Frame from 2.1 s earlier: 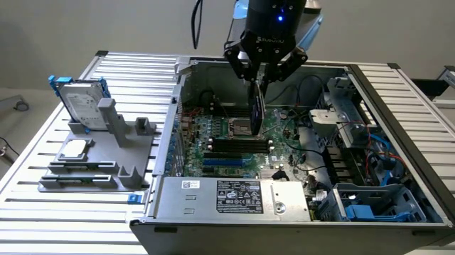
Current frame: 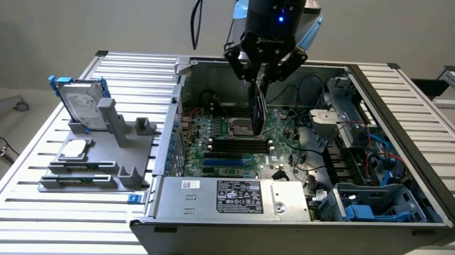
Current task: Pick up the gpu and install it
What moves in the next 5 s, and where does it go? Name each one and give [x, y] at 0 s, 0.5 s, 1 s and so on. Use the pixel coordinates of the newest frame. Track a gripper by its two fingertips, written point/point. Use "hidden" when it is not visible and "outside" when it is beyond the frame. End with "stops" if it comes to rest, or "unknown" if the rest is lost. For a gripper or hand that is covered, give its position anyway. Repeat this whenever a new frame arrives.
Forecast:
gripper: [260, 94]/[251, 94] [259, 95]/[251, 96] [259, 96]/[251, 97] [259, 98]/[250, 99] [258, 99]/[250, 101] [258, 100]/[250, 103] [257, 101]/[251, 104] [257, 102]/[251, 105] [257, 103]/[251, 107] stops

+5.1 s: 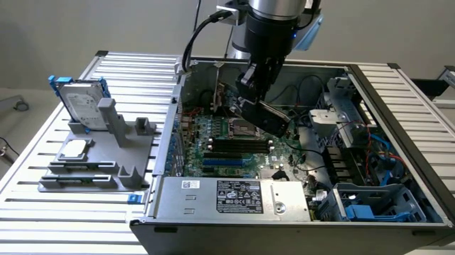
black graphics card: [252, 112] [252, 113] [252, 114] [252, 114] [252, 115] [252, 116] [252, 117] [248, 119] [243, 123] [239, 127] [235, 131]
gripper: [256, 105]/[252, 109] [255, 106]/[252, 111] [255, 107]/[252, 112] [255, 108]/[253, 113] [254, 109]/[253, 115] [254, 110]/[254, 116] [254, 111]/[254, 117] [252, 113]/[252, 119] [246, 117]/[246, 123] [242, 121]/[243, 127] [239, 125]/[239, 131]

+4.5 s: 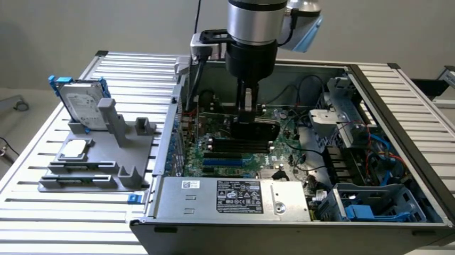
black graphics card: [239, 127] [235, 131] [232, 135] [231, 139] [229, 141] [228, 143] [228, 144] stops
gripper: [242, 121]/[243, 127] [239, 125]/[239, 131] [236, 129]/[237, 135] [234, 133]/[234, 139] [233, 136]/[233, 142] [233, 137]/[233, 144] [233, 137]/[233, 144] [231, 139]/[231, 145] stops

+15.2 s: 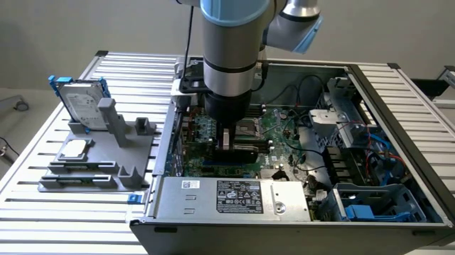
gripper: [224, 148]/[224, 154] [224, 148]/[224, 154] [223, 148]/[224, 155] [223, 149]/[223, 155] [223, 148]/[223, 154] [222, 142]/[223, 157] [222, 138]/[222, 155] [222, 133]/[222, 150] [223, 132]/[223, 144] [223, 134]/[224, 138] [223, 136]/[223, 136]

